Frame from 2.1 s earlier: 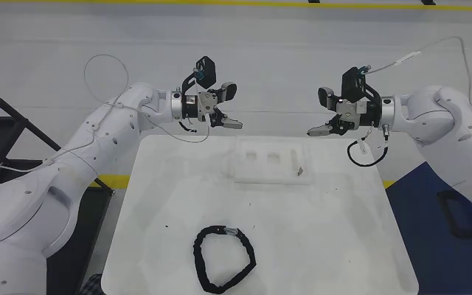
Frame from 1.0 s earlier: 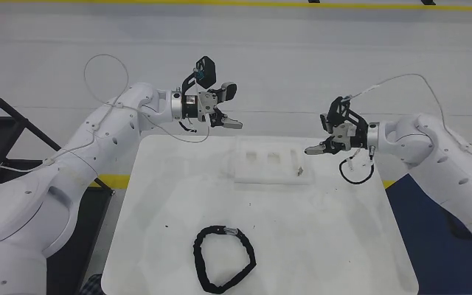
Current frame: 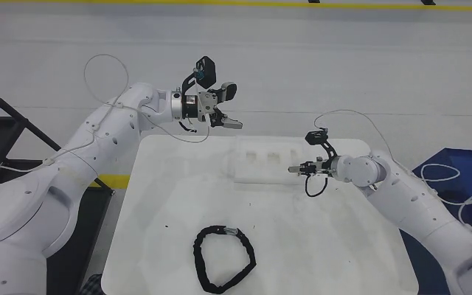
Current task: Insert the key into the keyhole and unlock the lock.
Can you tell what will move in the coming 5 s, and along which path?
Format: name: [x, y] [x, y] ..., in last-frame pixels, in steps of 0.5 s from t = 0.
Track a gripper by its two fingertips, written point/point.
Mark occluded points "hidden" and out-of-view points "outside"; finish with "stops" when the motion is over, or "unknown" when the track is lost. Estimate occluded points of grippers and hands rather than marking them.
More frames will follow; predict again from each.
silver key: [299, 172] hidden hidden hidden hidden [299, 172] [299, 172] [299, 170] [293, 166] [282, 162] [287, 153]
robot's right gripper: [287, 170]/[315, 164] [282, 169]/[308, 162] [282, 169]/[308, 162] [278, 176]/[305, 167] [286, 171]/[301, 166] [291, 173]/[301, 170] [295, 173]/[299, 172] [296, 170]/[297, 170] [292, 163]/[293, 163] [281, 161]/[281, 161] [286, 152]/[286, 152]

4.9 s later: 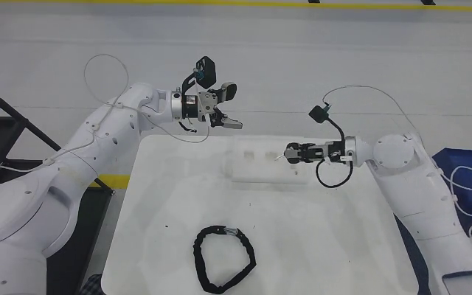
silver key: [283, 156] [302, 142] [306, 139] stops
robot's left gripper: [235, 88]/[242, 127] [235, 88]/[242, 127] [235, 88]/[242, 127] [239, 98]/[245, 137] [249, 141]/[245, 187] [243, 182]/[230, 228] [239, 189]/[227, 232] [239, 188]/[232, 230] [233, 206]/[227, 250] [233, 212]/[225, 252] [232, 228]/[232, 230]
robot's right gripper: [283, 154]/[283, 154] [305, 139]/[305, 139] [309, 137]/[309, 137] stops

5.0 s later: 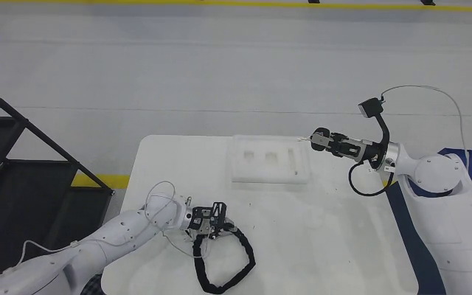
silver key: [306, 139] [305, 140] [293, 161] [286, 169] [284, 173] [284, 175] [287, 174] [289, 175] [289, 177] [289, 180] [286, 179]
black chain lock: [223, 258] [225, 247] [234, 216] [247, 197] [251, 201] [259, 201] [270, 194] stops
robot's left gripper: [232, 228]/[232, 229] [239, 212]/[238, 213] [245, 191]/[245, 192] [259, 184]/[258, 186] [260, 184]/[259, 185] [269, 184]/[269, 185] [280, 178]/[281, 179] stops
robot's right gripper: [309, 137]/[309, 137] [309, 137]/[309, 137] [295, 158]/[295, 158] [288, 166]/[288, 166] [288, 166]/[288, 166] [285, 171]/[285, 171] [287, 171]/[288, 170] [288, 172]/[288, 172] [292, 175]/[293, 174] [288, 179]/[289, 178] [285, 177]/[286, 177]

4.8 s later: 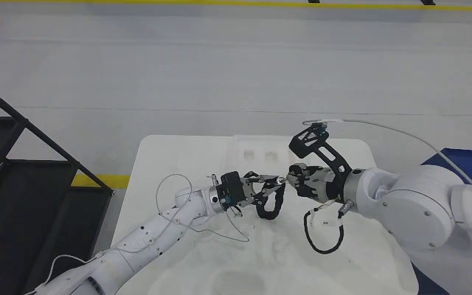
silver key: [287, 179] [285, 178] [288, 178] [287, 178] [286, 178] [285, 179] [285, 180] [285, 186] [285, 191] stops
robot's left gripper: [280, 178]/[281, 180] [280, 178]/[281, 179] [282, 180]/[283, 181] [282, 179]/[283, 181] [282, 180]/[283, 181] [282, 179]/[282, 180] [283, 180]/[283, 181] [281, 185]/[282, 187] [282, 188]/[282, 189] stops
robot's right gripper: [286, 177]/[287, 177] [284, 176]/[285, 176] [286, 175]/[287, 174] [286, 175]/[286, 175] [284, 175]/[284, 174] [283, 175]/[284, 175] [282, 176]/[283, 175] [283, 185]/[284, 184] [282, 191]/[283, 191] stops

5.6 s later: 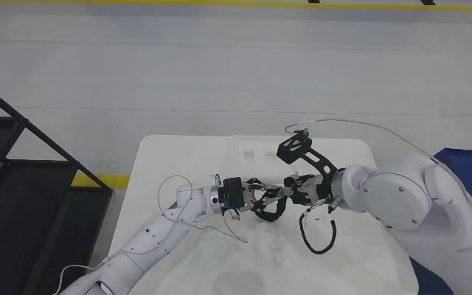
silver key: [284, 191] [284, 191] [283, 192] [281, 191] [289, 197] [308, 215] [327, 232] [330, 236] stops
black chain lock: [271, 203] [271, 203] [271, 204] [271, 203] [269, 202] [264, 201] [259, 199] [243, 197] stops
robot's left gripper: [283, 189]/[283, 191] [283, 190]/[284, 191] [285, 191]/[285, 192] [284, 190]/[284, 191] [283, 189]/[283, 190] [281, 186]/[282, 188] [268, 182]/[268, 184] [253, 180]/[253, 181] [249, 179]/[249, 180] stops
robot's right gripper: [283, 191]/[283, 190] [283, 191]/[284, 191] [281, 192]/[282, 191] [279, 191]/[280, 190] [274, 188]/[282, 182] [265, 183]/[296, 159] [288, 201]/[309, 161] [315, 220]/[343, 192] [327, 231]/[364, 219] [323, 233]/[360, 233] [320, 232]/[356, 236]

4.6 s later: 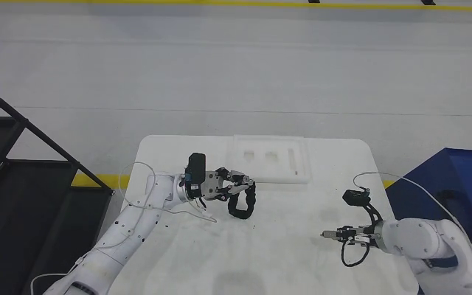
silver key: [330, 236] [330, 236] [330, 236] [330, 236] [330, 236] [330, 236] [330, 235] [328, 230] [318, 211] [312, 194] [309, 183]
robot's right gripper: [322, 234]/[358, 236] [320, 232]/[356, 236] [319, 242]/[348, 234] [331, 241]/[346, 235] [334, 240]/[347, 235] [336, 237]/[344, 233] [338, 236]/[341, 235] [337, 233]/[337, 233] [321, 215]/[321, 215] [309, 183]/[309, 183] [306, 174]/[306, 174]

